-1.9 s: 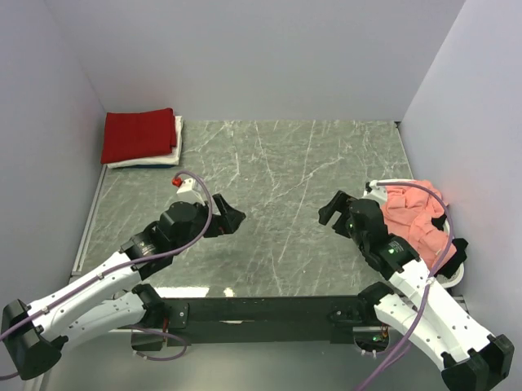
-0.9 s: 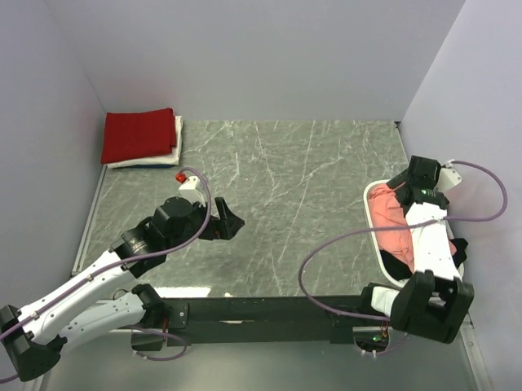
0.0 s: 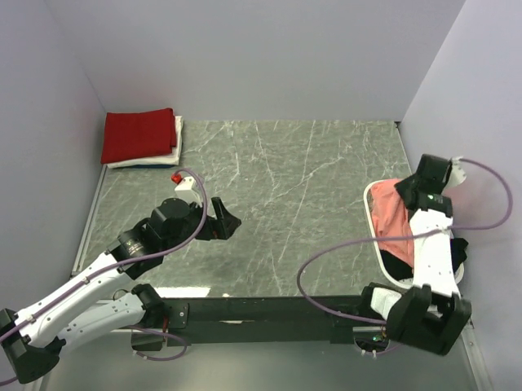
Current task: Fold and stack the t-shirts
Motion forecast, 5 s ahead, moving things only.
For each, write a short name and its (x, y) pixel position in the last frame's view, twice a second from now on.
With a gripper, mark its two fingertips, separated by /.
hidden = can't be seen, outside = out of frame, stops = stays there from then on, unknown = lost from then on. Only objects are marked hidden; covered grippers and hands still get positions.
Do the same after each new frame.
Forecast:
salmon pink t-shirt: (408, 218) (356, 177) (310, 174) (288, 205) (290, 205) (290, 204) (290, 204) (290, 204) (279, 197) (268, 227) (279, 204)
robot's left gripper: (215, 219)/(240, 221) (209, 209)/(235, 207) (198, 204)/(223, 199) (216, 231)/(236, 228) (242, 244)/(258, 245) (251, 249)/(265, 250) (253, 254)/(268, 258) (255, 251)/(255, 251) (210, 209)/(210, 209) (156, 175)/(156, 175) (156, 130)/(156, 130)
robot's right gripper: (403, 187)/(403, 187) (399, 107)/(399, 107) (320, 111)/(324, 113) (303, 194)/(317, 199) (309, 237)/(321, 243) (308, 233)/(318, 239) (306, 231)/(313, 236) (308, 234)/(309, 234) (323, 207)/(323, 207) (376, 165)/(376, 165) (371, 118)/(371, 118)

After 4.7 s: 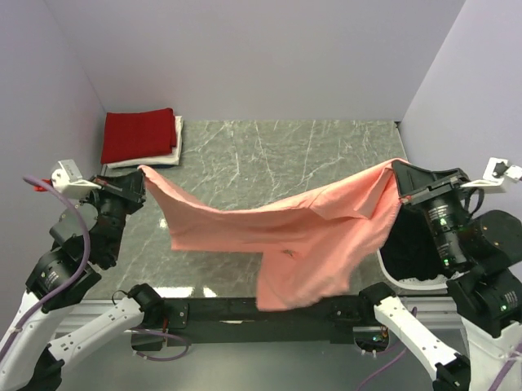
salmon pink t-shirt: (287, 230) (275, 190) (263, 150) (258, 149) (262, 179) (261, 180) (261, 182) (262, 185) (263, 187) stops
robot's left gripper: (143, 169)/(143, 169) (157, 91)/(157, 91) (114, 33)/(114, 33) (159, 175)/(159, 175) (161, 214)/(161, 214) (153, 213)/(159, 202) (153, 212)/(159, 200) (155, 212)/(162, 201) (156, 212)/(162, 201) (157, 213)/(163, 202) (153, 221)/(160, 209)
robot's right gripper: (394, 157)/(394, 157) (361, 87)/(361, 87) (368, 38)/(368, 38) (336, 192)/(336, 192) (336, 217)/(341, 222) (302, 232)/(313, 235) (288, 241)/(300, 241) (295, 246)/(295, 246) (273, 252)/(273, 252) (280, 234)/(290, 235) (313, 258)/(323, 263)

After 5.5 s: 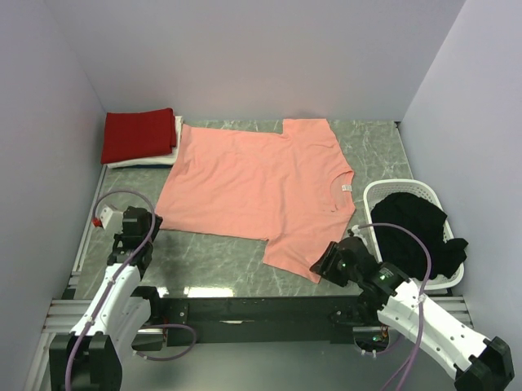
robot's left gripper: (147, 229)/(154, 215) (148, 234)/(155, 221) (151, 230)/(157, 219) (155, 222)/(155, 222) (145, 219)/(145, 219) (148, 224)/(148, 224) (163, 206)/(163, 206) (167, 192)/(167, 192) (168, 184)/(168, 184) (166, 182)/(166, 182) (166, 184)/(170, 179)
robot's right gripper: (311, 270)/(322, 276) (317, 271)/(317, 271) (323, 260)/(323, 260) (326, 258)/(326, 258) (333, 258)/(333, 258) (336, 258)/(336, 258) (319, 223)/(319, 223) (324, 197)/(324, 197) (333, 192)/(333, 192) (339, 189)/(339, 189) (336, 188)/(343, 195)

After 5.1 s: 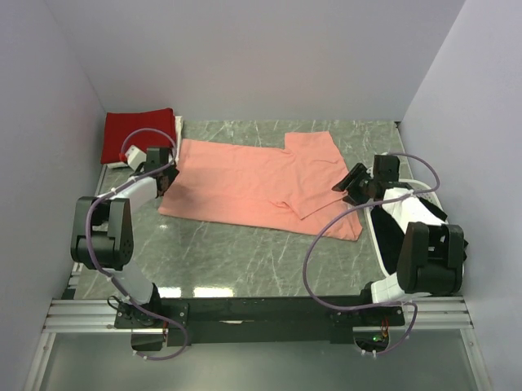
robot's left gripper: (162, 186)/(171, 174) (164, 197)/(174, 183) (166, 203)/(176, 189) (166, 204)/(176, 190) (167, 205)/(178, 192) (167, 205)/(177, 191) (167, 204)/(177, 191) (168, 204)/(178, 191) (167, 201)/(178, 187) (156, 210)/(164, 197) (161, 215)/(167, 203)
robot's right gripper: (334, 188)/(343, 198) (303, 206)/(314, 213) (299, 210)/(307, 215) (298, 201)/(299, 201) (286, 183)/(293, 187) (286, 170)/(299, 174) (308, 205)/(316, 208) (306, 196)/(310, 198) (300, 181)/(312, 184) (316, 195)/(328, 202) (323, 225)/(335, 235)

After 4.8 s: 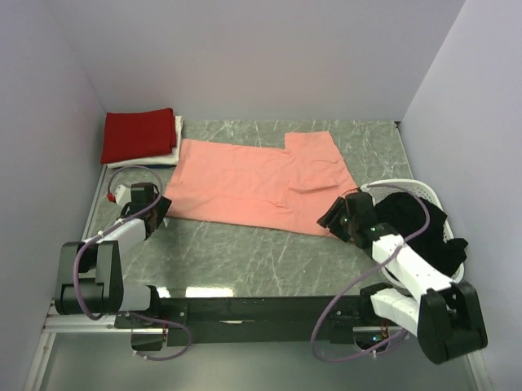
salmon pink t-shirt: (263, 184) (263, 184) (263, 184) (262, 187) (260, 195) (260, 211) (260, 218) stops
robot's left gripper: (160, 215)/(167, 202) (162, 213)/(165, 206) (164, 210)/(164, 208) (162, 211)/(162, 211) (150, 219)/(150, 219) (146, 239)/(147, 236) (143, 196)/(151, 183) (180, 167)/(189, 161) (180, 165)/(189, 159) (170, 162)/(179, 155) (171, 161)/(180, 154)
robot's right gripper: (319, 221)/(330, 228) (332, 227)/(343, 239) (336, 231)/(347, 243) (341, 233)/(341, 233) (350, 231)/(350, 231) (351, 242)/(355, 246) (341, 208)/(356, 220) (319, 163)/(332, 171) (311, 166)/(323, 173) stops

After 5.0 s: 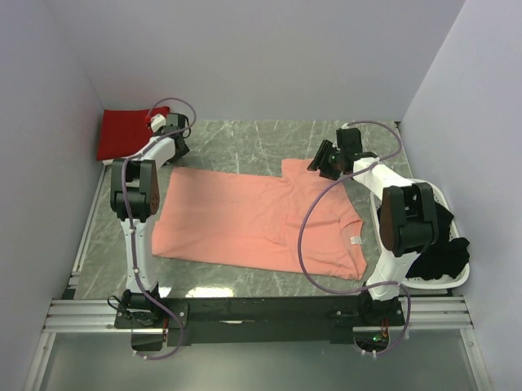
salmon pink t-shirt: (260, 218) (260, 218) (260, 218) (260, 218) (260, 218) (260, 218) (260, 218) (260, 218) (260, 216) (257, 208) (256, 199)
robot's left gripper: (171, 161)/(180, 154) (175, 159)/(184, 154) (174, 167)/(182, 163) (175, 168)/(182, 164) (174, 167)/(182, 163) (178, 170)/(181, 168) (180, 170)/(180, 170) (181, 170)/(181, 170) (181, 169)/(181, 169) (175, 150)/(175, 150) (175, 153)/(175, 153)
robot's right gripper: (309, 168)/(320, 174) (309, 167)/(319, 172) (308, 167)/(318, 173) (308, 165)/(318, 170) (307, 164)/(317, 170) (307, 167)/(317, 172) (319, 153)/(331, 160) (321, 154)/(331, 160) (326, 158)/(326, 158) (328, 142)/(328, 142) (335, 144)/(335, 144)

